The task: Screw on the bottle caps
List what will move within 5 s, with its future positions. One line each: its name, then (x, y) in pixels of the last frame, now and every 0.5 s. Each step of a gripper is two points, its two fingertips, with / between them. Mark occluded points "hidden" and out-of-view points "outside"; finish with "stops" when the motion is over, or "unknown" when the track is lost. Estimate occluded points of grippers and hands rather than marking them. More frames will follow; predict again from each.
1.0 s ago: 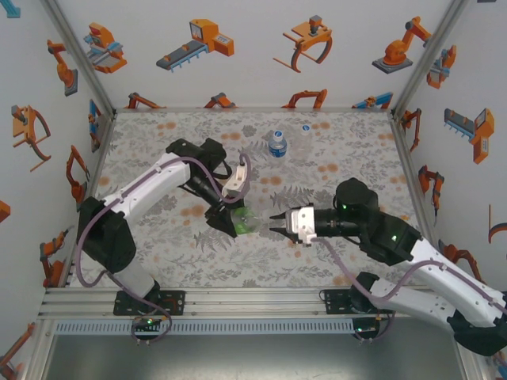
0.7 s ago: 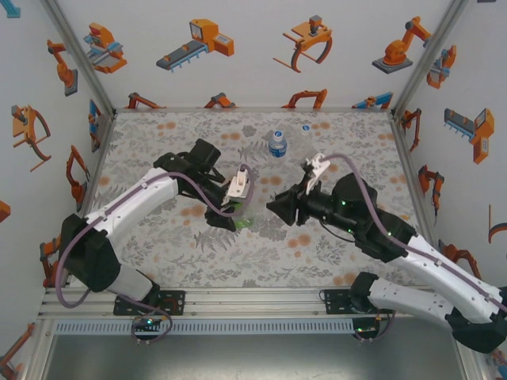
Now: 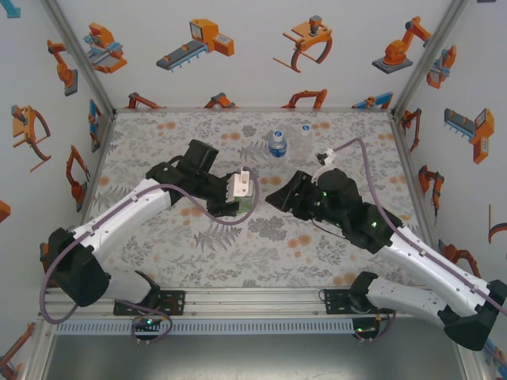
clear bottle with green label: (245, 203) (245, 209) (246, 214) stops
robot's left gripper: (247, 196)/(246, 211) (251, 204)/(247, 220) (252, 208)/(247, 224) (252, 209)/(247, 225) (252, 210)/(247, 226) (250, 210)/(245, 225) (247, 210)/(243, 226) (251, 206)/(247, 222) stops
robot's right gripper: (276, 185)/(287, 190) (270, 215)/(275, 198) (266, 223)/(265, 204) (263, 221)/(263, 204) (262, 221)/(261, 205) (260, 209)/(264, 199) (269, 197)/(274, 202) (269, 188)/(281, 185) (263, 219)/(264, 200) (260, 215)/(261, 204) (267, 195)/(273, 193)

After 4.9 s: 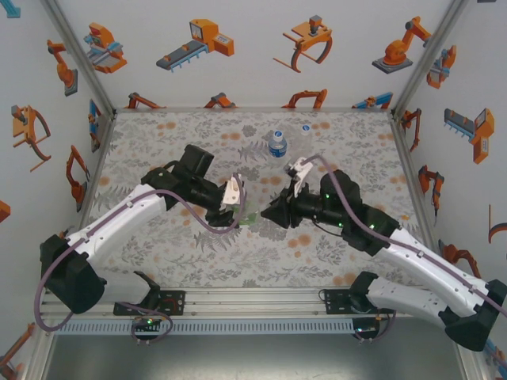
clear bottle with green label: (244, 214) (244, 210) (259, 202) (274, 184) (270, 163) (261, 153) stops
robot's left gripper: (250, 207)/(246, 223) (248, 204)/(245, 220) (249, 184)/(247, 216) (244, 177)/(246, 210) (243, 174)/(245, 206) (240, 172)/(244, 203) (239, 169)/(243, 200) (219, 153)/(236, 175) (175, 164)/(200, 175) (151, 179)/(178, 182) (150, 181)/(177, 181)
robot's right gripper: (262, 199)/(268, 192) (273, 193)/(277, 199) (280, 182)/(287, 187) (283, 157)/(292, 157) (264, 137)/(273, 136) (256, 129)/(264, 128) (255, 126)/(271, 123) (295, 122)/(326, 118) (342, 170)/(371, 172) (347, 178)/(374, 183) (343, 179)/(370, 183)

